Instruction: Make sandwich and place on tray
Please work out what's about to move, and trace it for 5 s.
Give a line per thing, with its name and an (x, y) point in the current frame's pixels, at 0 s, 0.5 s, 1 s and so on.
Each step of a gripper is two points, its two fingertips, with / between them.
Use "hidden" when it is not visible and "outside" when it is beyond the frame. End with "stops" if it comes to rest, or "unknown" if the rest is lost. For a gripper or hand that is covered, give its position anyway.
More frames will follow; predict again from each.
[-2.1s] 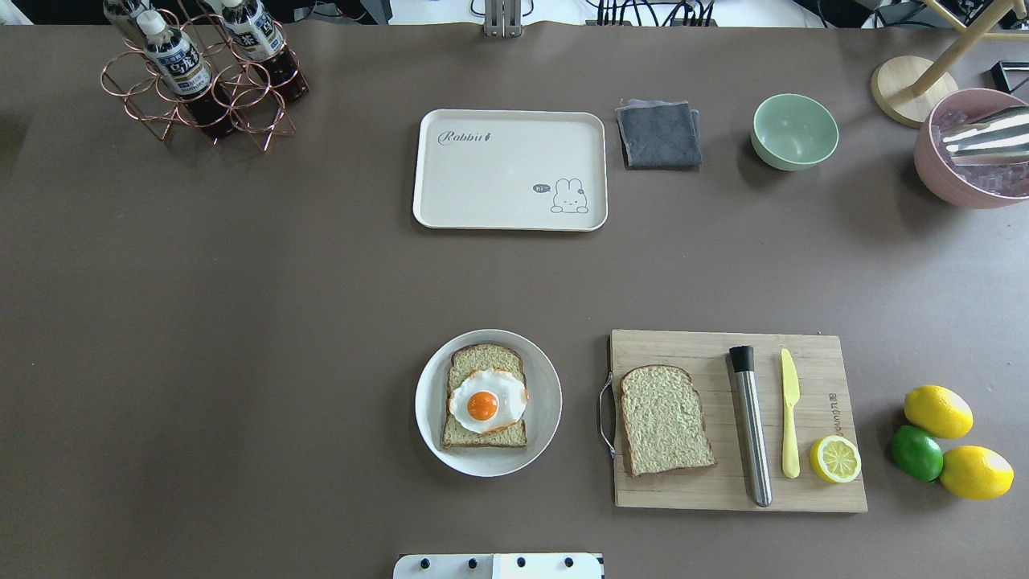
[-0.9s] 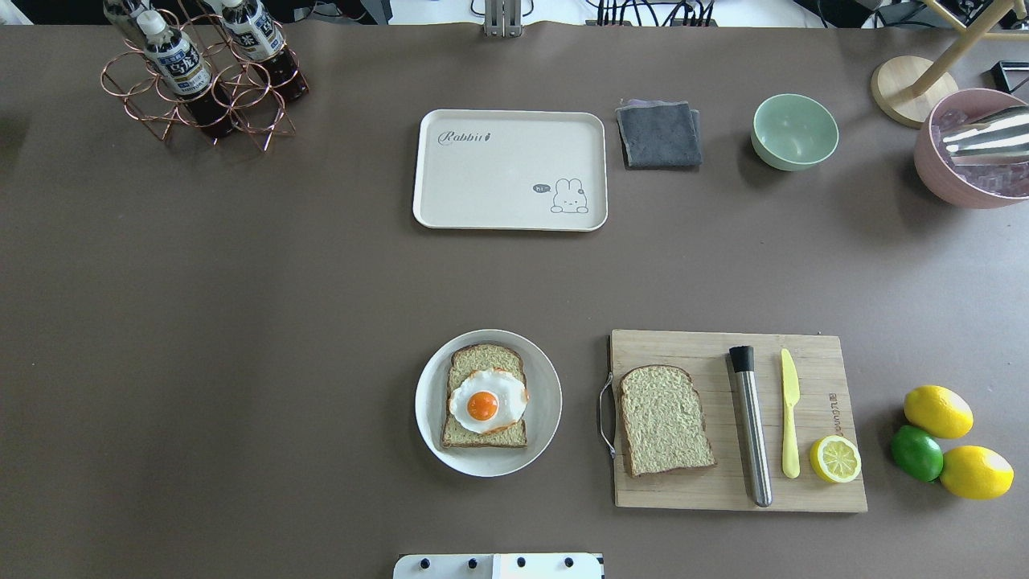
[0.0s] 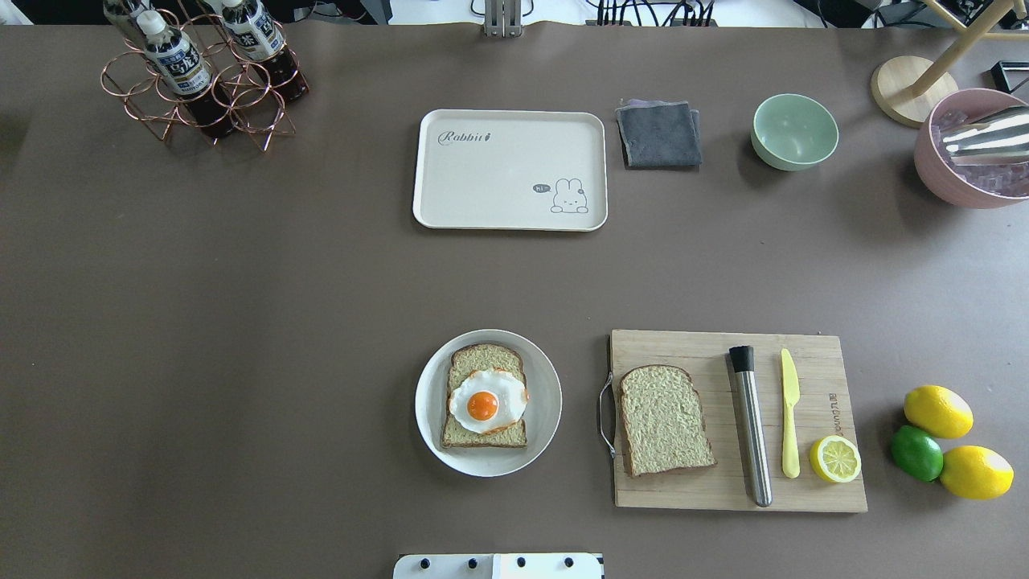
robot's right gripper: outside outside outside outside outside outside outside outside outside (932, 198)/(996, 198) (778, 241)/(841, 238)

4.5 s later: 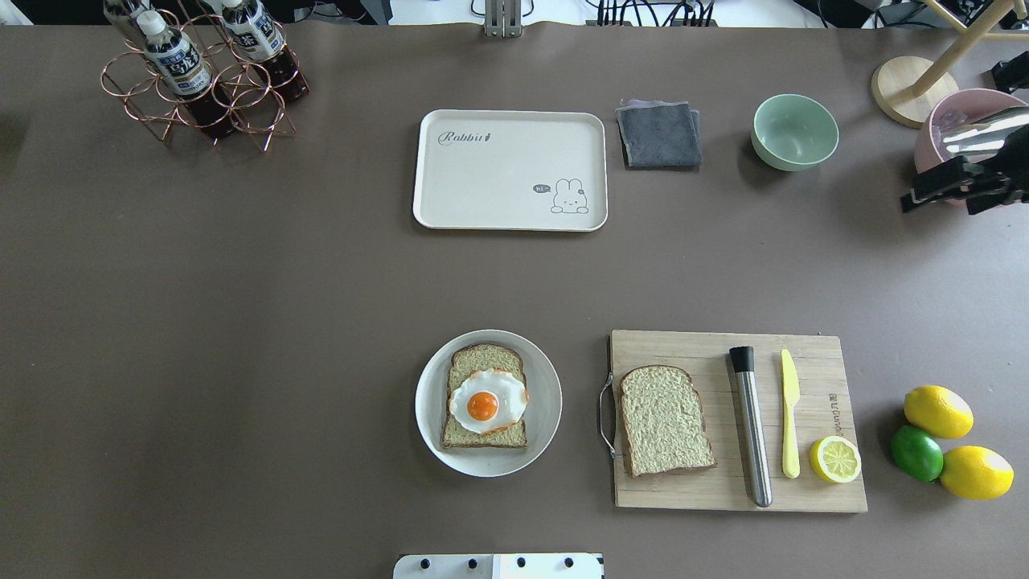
plain bread slice: (666, 420) (666, 420) (666, 420) (666, 420) (666, 420) (666, 420) (666, 420) (666, 420) (667, 417) (673, 409) (663, 395)
robot's right gripper: (922, 199)/(986, 199) (772, 245)/(835, 242) (690, 316)/(753, 315) (661, 362)/(724, 361) (671, 393)/(732, 389) (669, 403)/(725, 400) (677, 406)/(720, 404) (682, 410)/(720, 408) (698, 409)/(702, 408) (705, 393)/(709, 393) (703, 377)/(706, 377)

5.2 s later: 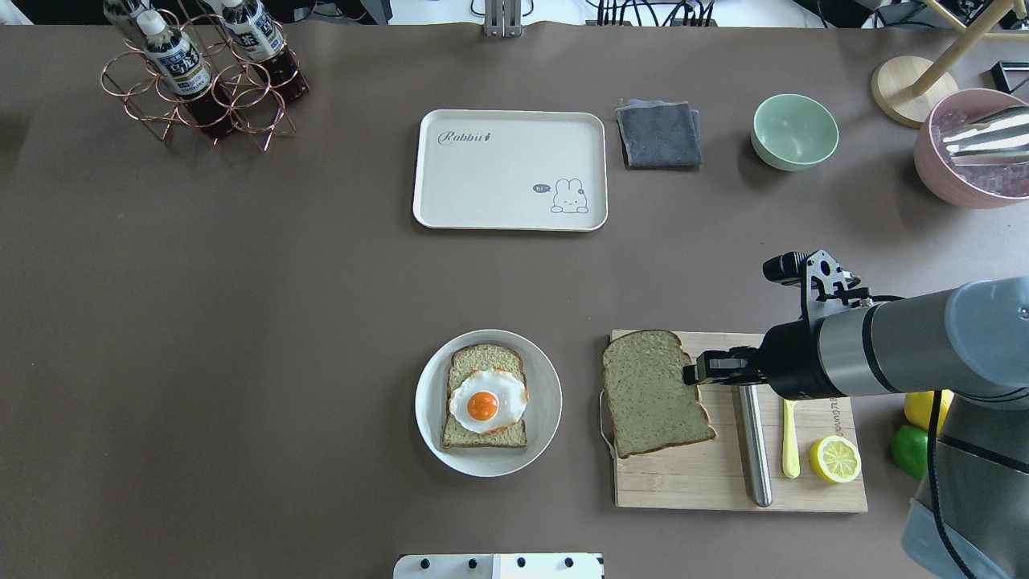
plain bread slice: (656, 392) (604, 372) (546, 378) (508, 389) (490, 391) (488, 386) stops
robot's right gripper: (692, 374)/(694, 374) (651, 356)/(653, 356) (585, 370)/(587, 371) (544, 389)/(546, 389) (529, 381)/(531, 382) (530, 373)/(532, 373) (526, 373)/(528, 374) (520, 380)/(522, 381) (522, 379)/(524, 380) (520, 373)/(534, 378) (507, 355)/(554, 371)

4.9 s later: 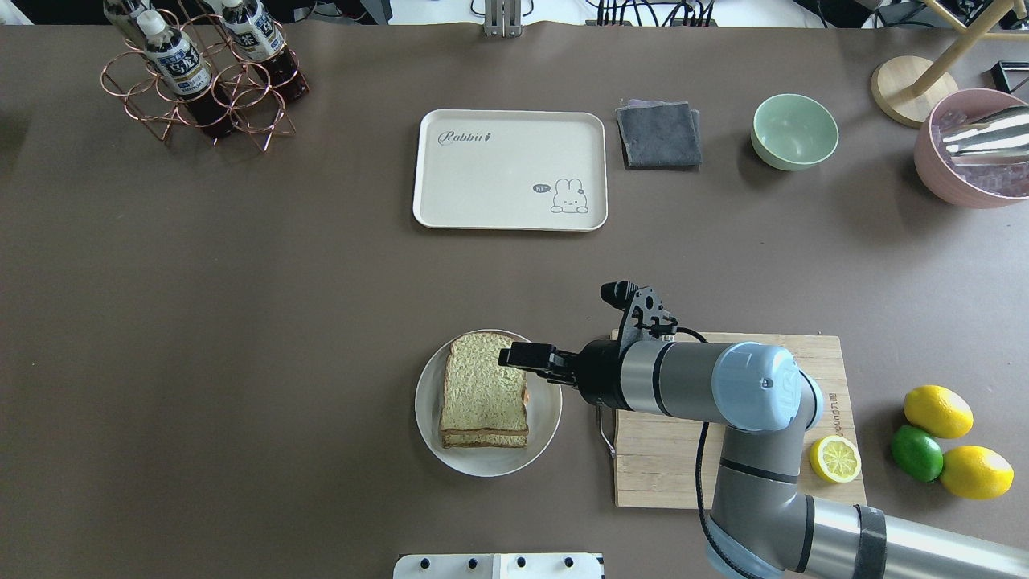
robot's left gripper: outside outside outside outside (7, 177)/(62, 171) (150, 227)/(203, 225) (283, 276)/(334, 271) (388, 355)/(441, 357) (405, 365)/(459, 366) (401, 358)/(455, 360) (399, 360)/(452, 361)
robot's right gripper: (507, 358)/(554, 374) (508, 339)/(558, 357) (562, 293)/(617, 318) (630, 270)/(683, 299) (742, 247)/(795, 274) (893, 257)/(947, 275) (1003, 267)/outside outside outside outside outside

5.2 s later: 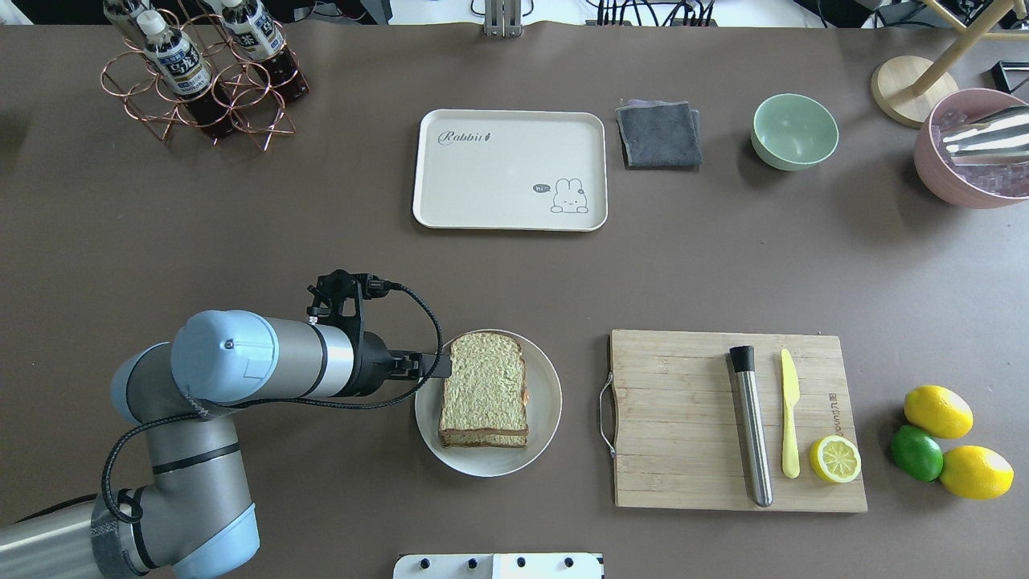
robot's left gripper: (399, 366)/(452, 367) (398, 368)/(449, 372) (407, 377)/(448, 380) (413, 383)/(444, 386) (418, 389)/(439, 392) (421, 399)/(443, 401) (422, 399)/(442, 401) (425, 400)/(437, 401) (431, 399)/(434, 400) (438, 392)/(441, 392) (434, 378)/(436, 378)

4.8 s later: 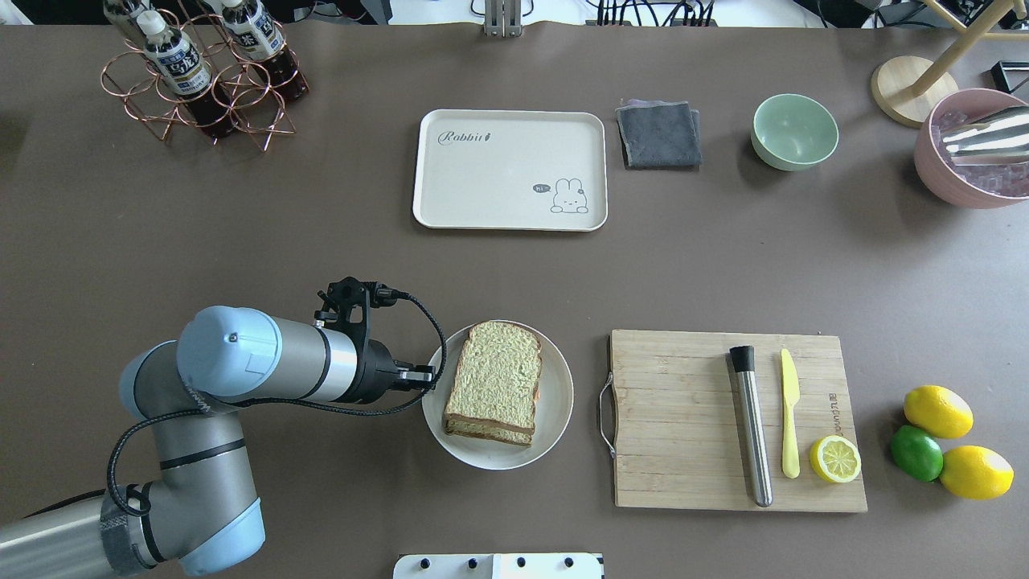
plain bread slice: (495, 378) (500, 363) (525, 321) (551, 263) (548, 192) (529, 137) (526, 117) (522, 125) (521, 132) (521, 133) (517, 142)
round white plate: (498, 396) (503, 381) (529, 340) (552, 282) (548, 212) (530, 155) (529, 131) (526, 139) (526, 145) (524, 146) (520, 155)
plain bread slice: (494, 391) (498, 377) (524, 338) (550, 282) (546, 213) (529, 158) (527, 137) (525, 146) (524, 151) (523, 153) (518, 160)
fried egg: (497, 391) (501, 377) (527, 337) (553, 279) hidden hidden hidden hidden hidden hidden hidden
robot's left gripper: (435, 381)/(437, 381) (437, 369)/(439, 369) (458, 331)/(460, 331) (489, 278)/(491, 277) (494, 210)/(496, 209) (467, 162)/(469, 161) (470, 150)/(472, 149) (471, 163)/(473, 162) (470, 168)/(472, 167) (469, 169)/(471, 168) (459, 174)/(471, 167)

